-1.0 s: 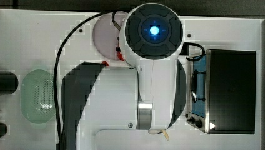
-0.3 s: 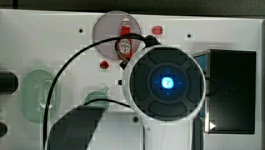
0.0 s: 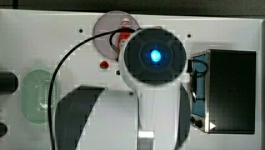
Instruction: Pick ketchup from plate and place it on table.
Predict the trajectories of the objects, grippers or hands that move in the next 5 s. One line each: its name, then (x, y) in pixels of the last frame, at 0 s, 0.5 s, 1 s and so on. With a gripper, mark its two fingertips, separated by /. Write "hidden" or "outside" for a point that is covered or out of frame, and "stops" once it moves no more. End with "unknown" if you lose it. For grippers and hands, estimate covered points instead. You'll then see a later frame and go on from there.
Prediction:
red ketchup bottle: (125, 41) hidden hidden hidden hidden (125, 40) (125, 40) (125, 37) (128, 34) (138, 41) (145, 61)
gripper: (151, 84)/(128, 66) (144, 74)/(123, 62) (136, 63)/(117, 54) (135, 56)/(117, 52) (136, 49)/(118, 47) (133, 47)/(116, 46) (133, 51)/(118, 49) (130, 49)/(117, 48) (133, 50)/(119, 49) (144, 50)/(125, 46) (149, 86)/(134, 80)

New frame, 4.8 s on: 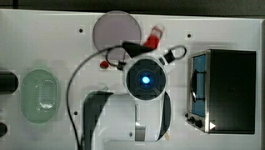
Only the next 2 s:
red ketchup bottle: (146, 53) (144, 73) (142, 85) (141, 85) hidden
gripper: (148, 71)/(131, 66) (148, 95)/(134, 90) (146, 93)/(132, 87) (147, 92)/(131, 85) (148, 79)/(129, 65)

